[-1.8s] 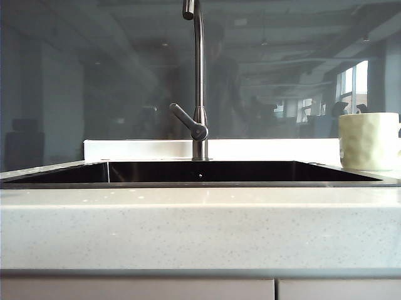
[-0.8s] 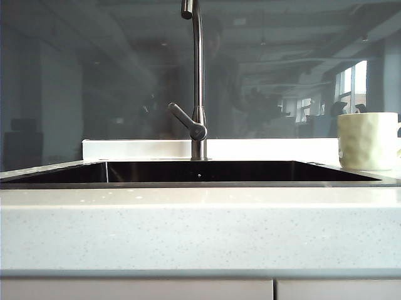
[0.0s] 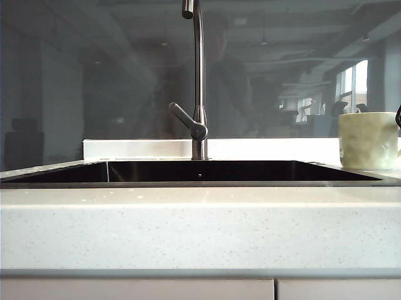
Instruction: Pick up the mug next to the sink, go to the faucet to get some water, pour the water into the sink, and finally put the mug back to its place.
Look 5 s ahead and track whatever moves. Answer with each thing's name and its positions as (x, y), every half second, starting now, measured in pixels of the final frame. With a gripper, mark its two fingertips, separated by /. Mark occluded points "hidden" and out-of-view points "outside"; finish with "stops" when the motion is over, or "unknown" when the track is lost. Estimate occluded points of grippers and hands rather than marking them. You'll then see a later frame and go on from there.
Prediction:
pale yellow mug: (370, 141) (372, 141) (374, 140) (328, 105) (254, 64) (209, 46) (198, 35) (197, 31) (197, 31) (197, 32) (197, 35)
robot's left gripper: outside outside outside (48, 72)/(50, 71) (140, 111)/(153, 106) (171, 106)/(182, 98) (175, 108)/(184, 99) (178, 102)/(183, 93) (181, 105)/(183, 94) (181, 100)/(185, 95) (174, 107)/(183, 102)
robot's right gripper: outside outside outside (395, 90)/(398, 91) (263, 49)/(265, 50) (233, 53)/(235, 54) (227, 36)/(229, 37) (227, 34)/(229, 35) (227, 34)/(229, 35) (227, 35)/(229, 36) (227, 37)/(229, 38)

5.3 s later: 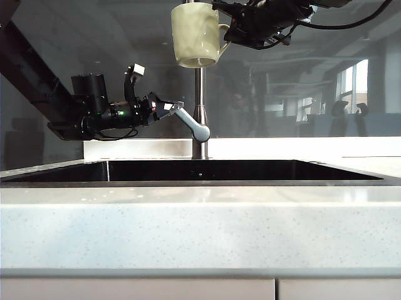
pale yellow mug: (197, 35) (197, 36) (197, 37) (197, 38) (201, 45) (214, 68) (227, 77) (230, 76) (233, 76) (237, 76) (259, 84)
robot's left gripper: (174, 109)/(183, 105) (173, 109)/(183, 105) (173, 109)/(183, 105) (166, 107)/(181, 105) (168, 105)/(177, 102) (153, 90)/(160, 85) stops
robot's right gripper: (227, 38)/(229, 39) (227, 38)/(229, 39) (227, 38)/(229, 39) (227, 39)/(229, 41) (228, 44)/(230, 45) (237, 46)/(240, 46) (231, 47)/(233, 45) (223, 45)/(223, 42) (212, 39)/(211, 36) (226, 41)/(227, 39) (282, 66)/(284, 65)

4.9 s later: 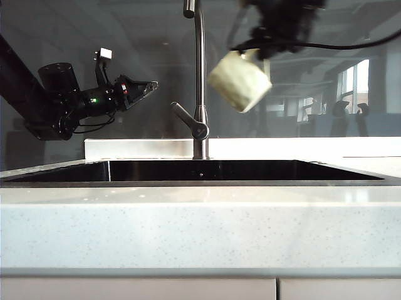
pale yellow mug: (241, 80) (343, 104) (376, 125) (371, 134) (370, 136) (372, 138) (374, 141) stops
robot's left gripper: (151, 91)/(158, 85) (151, 90)/(158, 85) (155, 90)/(162, 84) (155, 90)/(162, 84) (155, 90)/(162, 84) (155, 90)/(162, 84) (155, 90)/(162, 84) (142, 72)/(144, 68) outside outside outside
robot's right gripper: (262, 59)/(265, 58) (393, 92)/(396, 92) outside outside outside outside outside outside outside outside outside

